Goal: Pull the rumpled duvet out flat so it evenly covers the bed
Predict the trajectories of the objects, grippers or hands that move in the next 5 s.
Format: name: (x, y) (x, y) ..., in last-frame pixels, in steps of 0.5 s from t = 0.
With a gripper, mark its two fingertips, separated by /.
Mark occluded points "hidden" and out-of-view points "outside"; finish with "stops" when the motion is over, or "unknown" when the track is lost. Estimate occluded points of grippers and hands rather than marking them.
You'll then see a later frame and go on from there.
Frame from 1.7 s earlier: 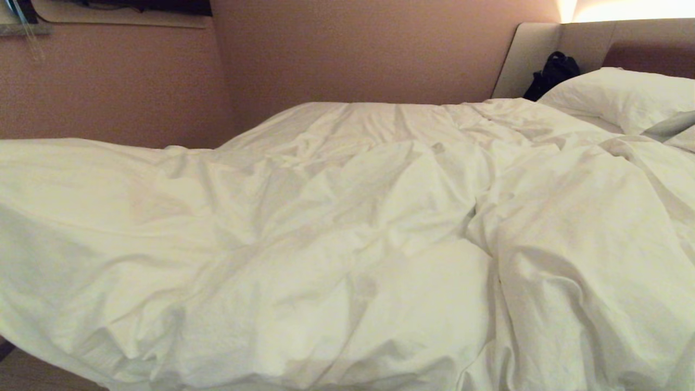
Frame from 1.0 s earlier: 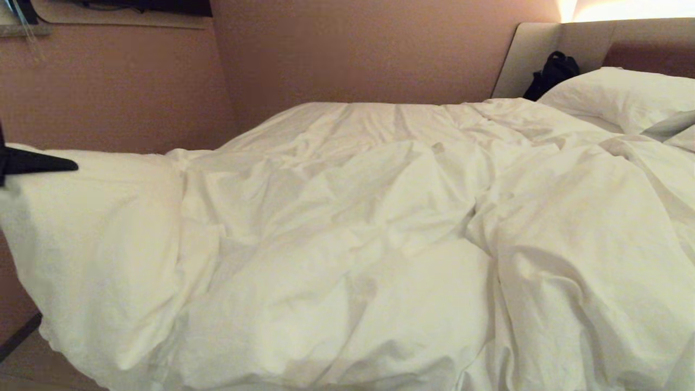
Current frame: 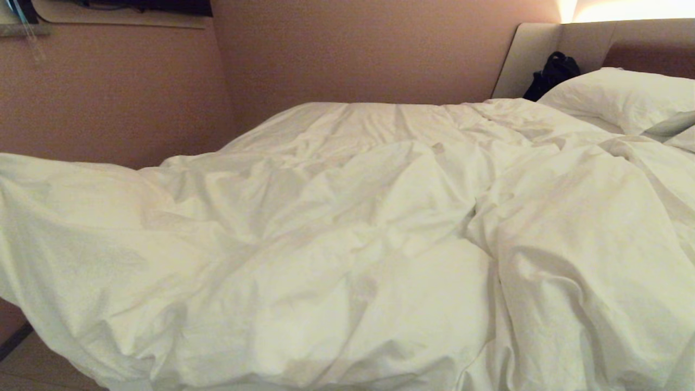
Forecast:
black gripper: outside outside outside (29, 197)/(26, 199) (24, 257)/(17, 242) (20, 308)/(11, 282) (10, 329)/(2, 306) outside (39, 334)/(29, 310) (74, 323)/(58, 300) (87, 307)/(73, 288)

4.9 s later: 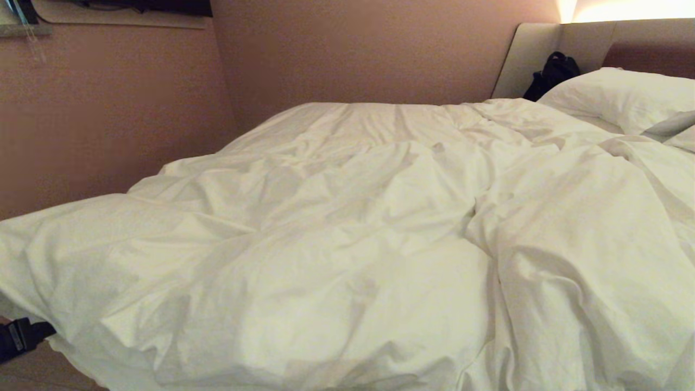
white duvet: (377, 255) (380, 252) (383, 249) (386, 246) (387, 240) (390, 238) (391, 239) (389, 239) (386, 240) stops
black gripper: (87, 317)/(72, 296) (88, 279)/(77, 264) (88, 241)/(82, 231) (91, 205)/(87, 200) (98, 179)/(95, 173) (114, 172)/(110, 166) (121, 178)/(117, 173) outside outside outside outside

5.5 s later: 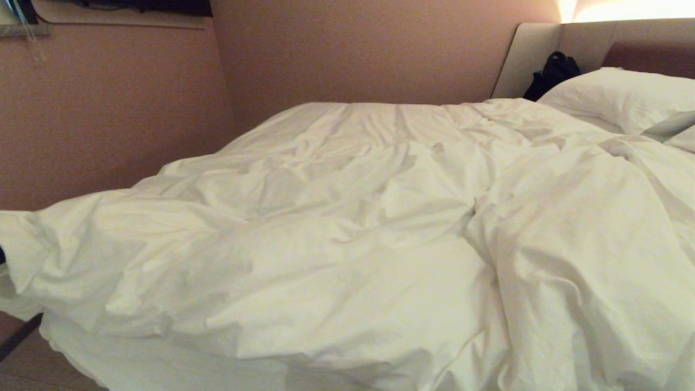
black gripper: (48, 240)/(45, 235) (50, 256)/(45, 248) (52, 271)/(46, 262) (57, 283)/(48, 270) (70, 290)/(57, 269) (75, 290)/(61, 268) (54, 275)/(43, 257) (48, 268)/(40, 254) (52, 262)/(47, 254) (51, 260)/(48, 254) (41, 255)/(38, 249)

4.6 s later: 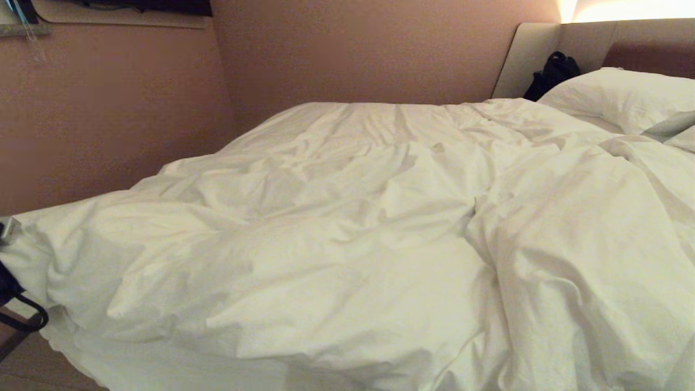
white duvet: (387, 249) (387, 249) (385, 249) (381, 250) (376, 252) (372, 255) (369, 258) (366, 259) stops
black gripper: (51, 260)/(48, 254) (38, 253)/(35, 248) (16, 250)/(13, 244) outside outside outside outside outside outside outside outside

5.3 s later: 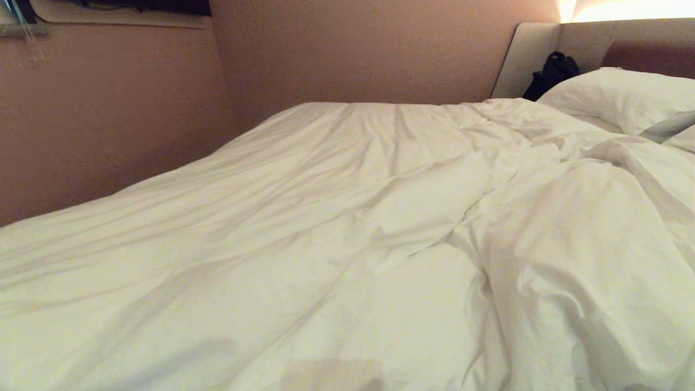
white duvet: (364, 263) (381, 264) stops

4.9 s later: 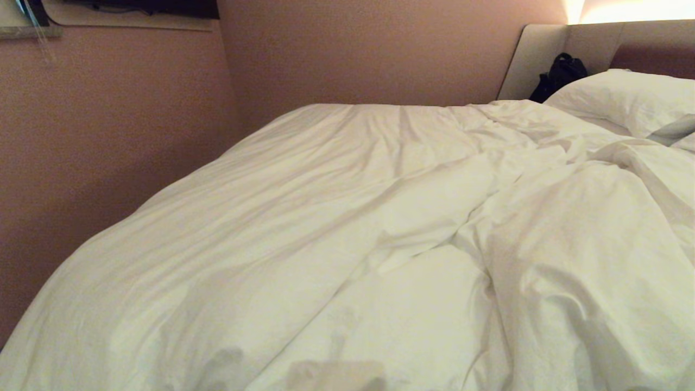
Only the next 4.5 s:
white duvet: (386, 264) (386, 264) (386, 264) (386, 264) (386, 264) (380, 252) (375, 240) (371, 232) (362, 232) (326, 231)

